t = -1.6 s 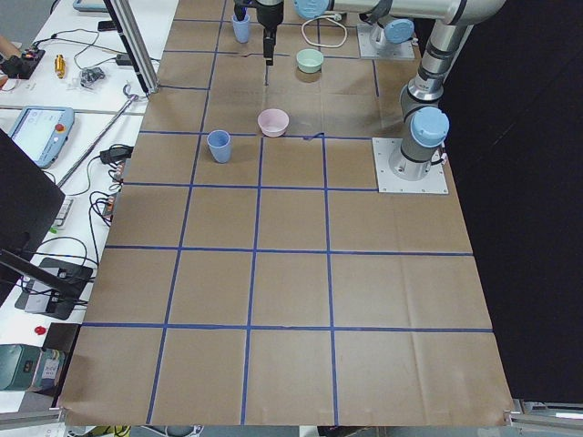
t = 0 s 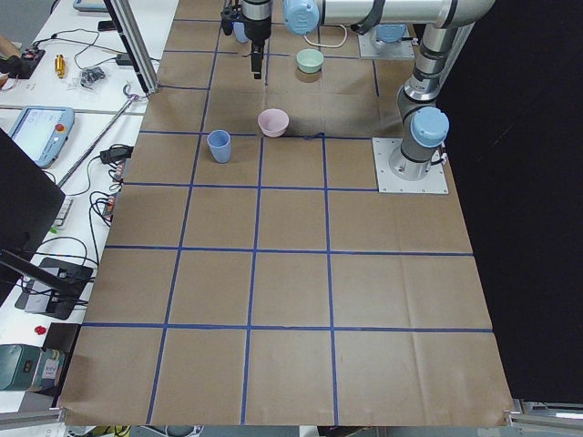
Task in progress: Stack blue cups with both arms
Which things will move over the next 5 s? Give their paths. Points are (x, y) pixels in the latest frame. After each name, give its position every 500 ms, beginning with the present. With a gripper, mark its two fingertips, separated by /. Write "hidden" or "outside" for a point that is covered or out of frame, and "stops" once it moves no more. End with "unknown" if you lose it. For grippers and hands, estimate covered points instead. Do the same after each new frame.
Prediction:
blue cup: (220, 147) (220, 147) (220, 147) (220, 147) (220, 147) (219, 137) (217, 117) (223, 98) (233, 80) stops
blue cup: (241, 28) (241, 28) (241, 28) (242, 28) (243, 28) (245, 21) (248, 6) hidden hidden hidden hidden
right gripper: (257, 79)/(257, 73) (233, 104)/(233, 98) (223, 124)/(223, 118) (216, 140)/(216, 134) (218, 142)/(218, 137) (218, 133)/(218, 129) (216, 112)/(216, 107) (222, 92)/(222, 88) (232, 74)/(232, 70) (235, 67)/(235, 62) (237, 60)/(237, 55)

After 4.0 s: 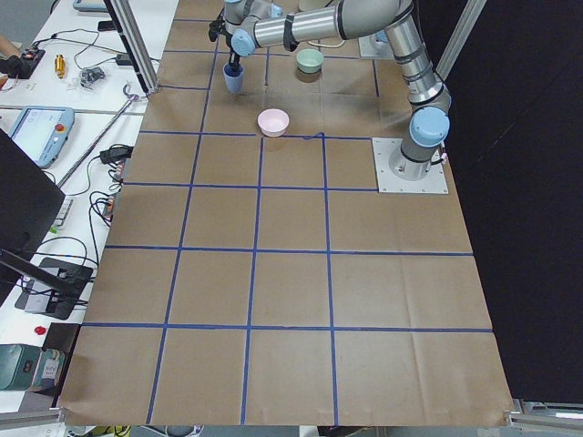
blue cup: hidden hidden hidden hidden (244, 20) (236, 37) (235, 49) (234, 60) (234, 66) stops
left gripper: outside outside outside outside (243, 11)/(243, 8) (237, 29)/(237, 26) (236, 41)/(236, 38) (235, 52)/(235, 49) (235, 45)/(235, 41) (237, 26)/(237, 22) outside
right gripper: (233, 73)/(233, 69) (235, 66)/(235, 62) (237, 60)/(237, 54) (253, 61)/(253, 56) (268, 63)/(268, 58) stops

